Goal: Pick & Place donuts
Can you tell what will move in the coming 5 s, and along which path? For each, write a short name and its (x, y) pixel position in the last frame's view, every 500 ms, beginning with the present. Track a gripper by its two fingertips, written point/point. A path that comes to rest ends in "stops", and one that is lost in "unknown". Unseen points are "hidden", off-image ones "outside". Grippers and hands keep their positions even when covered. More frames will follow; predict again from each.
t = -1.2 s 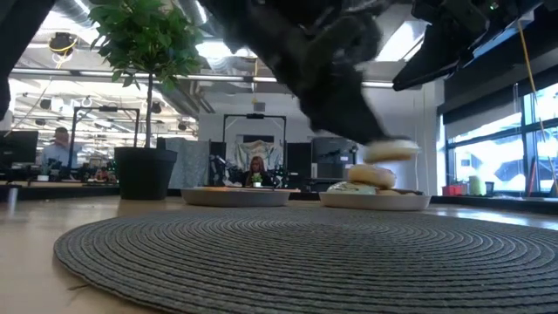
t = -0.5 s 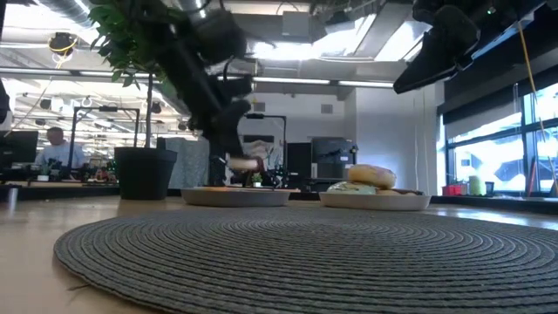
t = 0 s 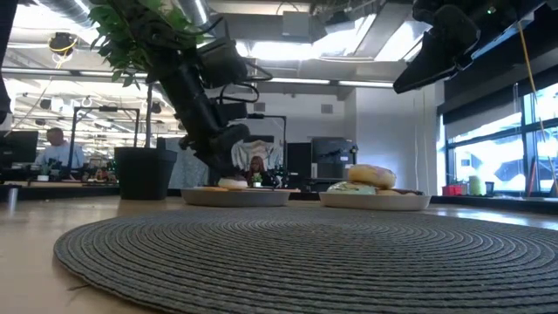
robot's left gripper: (232, 178)/(232, 178) (231, 178)/(233, 179) (229, 176)/(234, 178) (235, 150)/(240, 149) (199, 83)/(196, 75) (160, 74)/(153, 63) (149, 69)/(142, 59) (146, 77)/(140, 67) stops
robot's right gripper: (395, 87)/(396, 90) (395, 88)/(396, 91) (395, 88)/(396, 91) (397, 87)/(396, 91) (446, 98)/(438, 107) (470, 86)/(457, 99) (477, 75)/(462, 88) (482, 64)/(466, 76) (484, 67)/(467, 78) (476, 72)/(462, 79) (476, 73)/(462, 78)

